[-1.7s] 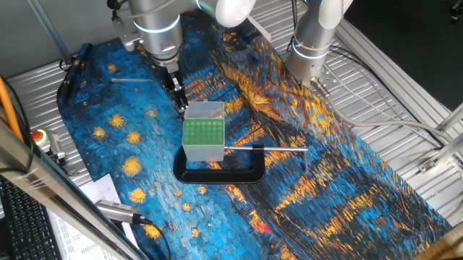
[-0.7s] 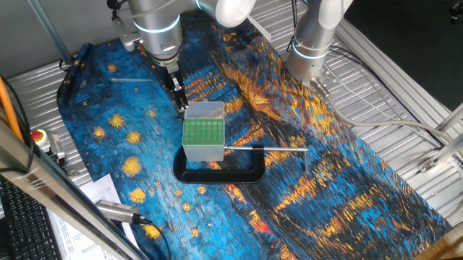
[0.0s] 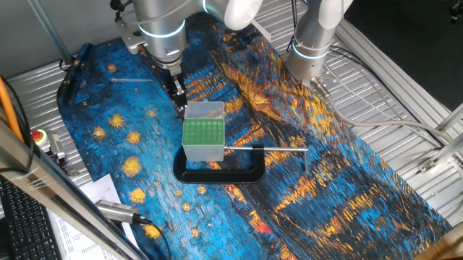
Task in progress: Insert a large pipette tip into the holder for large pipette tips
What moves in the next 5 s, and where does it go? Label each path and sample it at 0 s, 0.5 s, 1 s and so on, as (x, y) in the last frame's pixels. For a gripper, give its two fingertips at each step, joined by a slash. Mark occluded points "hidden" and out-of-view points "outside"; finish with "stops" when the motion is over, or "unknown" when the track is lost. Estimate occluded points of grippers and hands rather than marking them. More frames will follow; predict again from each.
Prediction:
gripper: (181, 108)/(172, 91) (178, 104)/(175, 98) (177, 100)/(177, 100) (177, 100)/(177, 100) (177, 100)/(177, 100) (177, 100)/(177, 100) (174, 100)/(174, 100) (167, 95)/(167, 95) (156, 90)/(156, 90) (147, 85)/(147, 85) (143, 85)/(143, 85)

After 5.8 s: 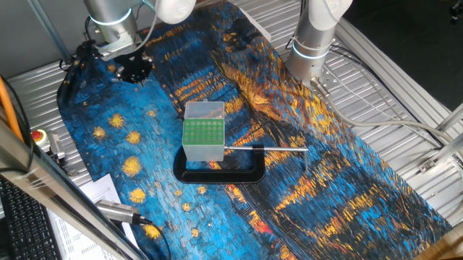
gripper: (142, 86)/(142, 86) (143, 86)/(143, 86) (142, 86)/(142, 86) (139, 83)/(139, 83) (137, 74)/(137, 74) (133, 72)/(133, 72) (131, 71)/(131, 71) (131, 70)/(130, 74) (127, 68)/(126, 72) stops

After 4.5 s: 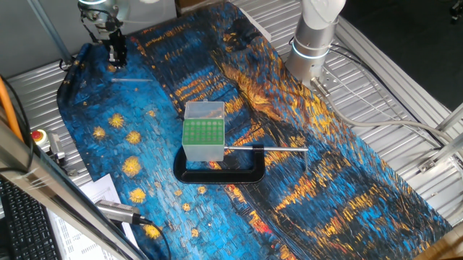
gripper: (125, 67)/(124, 71) (125, 67)/(123, 71) (120, 68)/(119, 72) (121, 71)/(120, 75) (122, 74)/(120, 78) (121, 75)/(120, 79) stops

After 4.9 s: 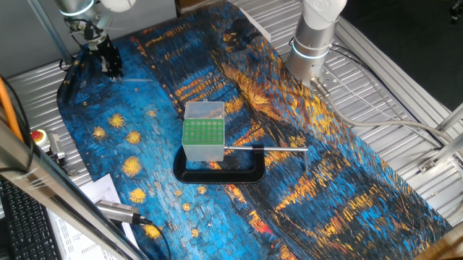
large clear pipette tip: (130, 80) (130, 80) (130, 80) (131, 80) (131, 79) (131, 77) (132, 74) (134, 72) (136, 71) (139, 73) (144, 78)
gripper: (123, 78)/(122, 82) (124, 79)/(122, 83) (124, 79)/(123, 83) (124, 80)/(123, 83) (123, 80)/(122, 82) (120, 75)/(119, 76) (124, 68)/(123, 70) (126, 64)/(124, 65) (126, 63)/(124, 65) (129, 62)/(127, 64) (140, 67)/(137, 69)

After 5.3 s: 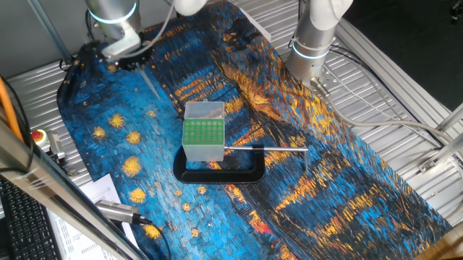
large clear pipette tip: (148, 82) (150, 82) (160, 92) (169, 101) (181, 109) hidden hidden hidden hidden hidden hidden
gripper: (141, 69)/(139, 71) (141, 69)/(139, 70) (149, 72)/(147, 73) (158, 79)/(155, 80) (166, 83)/(163, 84) (172, 84)/(170, 85) (173, 84)/(171, 86) (173, 84)/(171, 86) (176, 88)/(174, 89) stops

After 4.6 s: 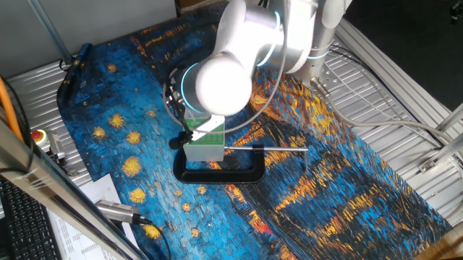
gripper: (178, 89)/(176, 90) (179, 91)/(177, 92) (181, 91)/(178, 92) (182, 92)/(180, 93) (184, 93)/(181, 94) (184, 93)/(181, 94) (183, 94)/(181, 95) stops

